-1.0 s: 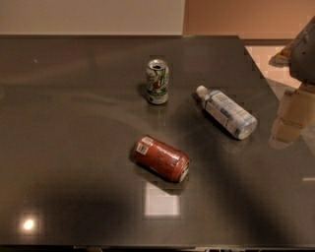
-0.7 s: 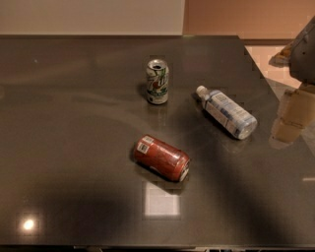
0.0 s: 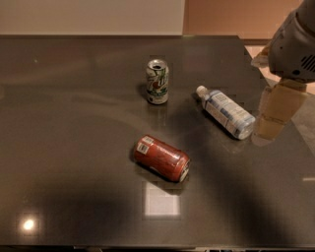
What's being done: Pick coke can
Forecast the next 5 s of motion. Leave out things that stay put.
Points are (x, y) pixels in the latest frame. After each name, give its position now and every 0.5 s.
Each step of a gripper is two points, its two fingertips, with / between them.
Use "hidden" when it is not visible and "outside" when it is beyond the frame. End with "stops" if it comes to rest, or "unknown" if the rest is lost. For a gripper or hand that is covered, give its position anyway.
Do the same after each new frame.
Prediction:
red coke can: (162, 158) (162, 158) (162, 158) (162, 158) (162, 158) (162, 158) (162, 158) (163, 157) (165, 154) (164, 138) (163, 123)
robot gripper: (260, 142)/(253, 64) (215, 148)/(215, 74) (179, 164)/(188, 92) (156, 180)/(169, 111) (151, 187)/(166, 121) (150, 191)/(165, 127) (151, 194)/(166, 132) (157, 186)/(166, 142) (163, 175)/(167, 150) (164, 159)/(168, 136) (164, 144)/(168, 122)

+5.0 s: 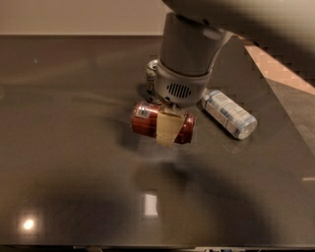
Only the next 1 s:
red coke can: (163, 123) (161, 102) (157, 85)
robot gripper: (164, 144)/(168, 122) (163, 126)/(167, 103) (160, 110)/(165, 88)

